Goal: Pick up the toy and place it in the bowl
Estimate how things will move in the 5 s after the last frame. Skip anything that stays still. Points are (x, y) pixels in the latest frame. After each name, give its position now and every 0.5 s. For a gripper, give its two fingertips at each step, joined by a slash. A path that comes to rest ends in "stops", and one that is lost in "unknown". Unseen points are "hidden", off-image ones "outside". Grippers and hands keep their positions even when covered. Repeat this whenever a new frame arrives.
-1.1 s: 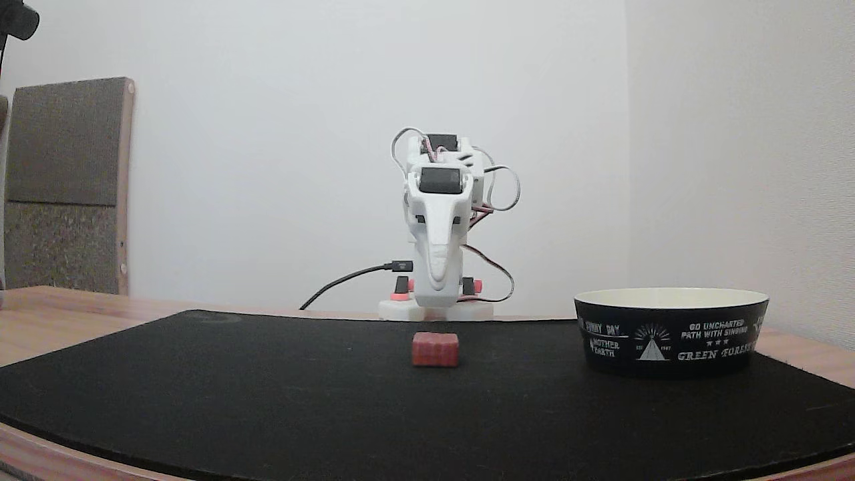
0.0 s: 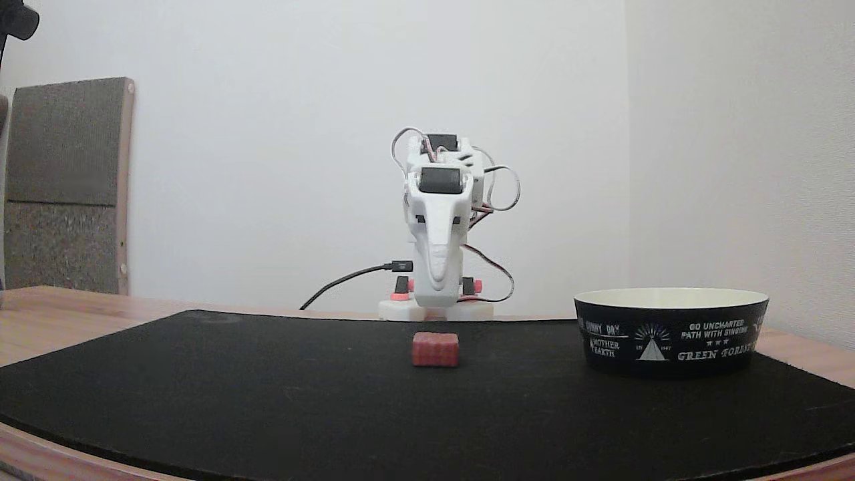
red toy block: (436, 350) (436, 350) (436, 350) (436, 350) (432, 351) (428, 351) (461, 323) (625, 232) (700, 319) hidden hidden
white robot gripper: (438, 289)/(438, 294) (441, 218)/(438, 293) (441, 206)/(440, 291) (452, 293)/(444, 306) (443, 320)/(438, 325) (434, 347)/(432, 343) (469, 336)/(460, 333) (647, 200)/(601, 241) (653, 198)/(607, 262) (484, 258)/(480, 265) (471, 282)/(469, 289)

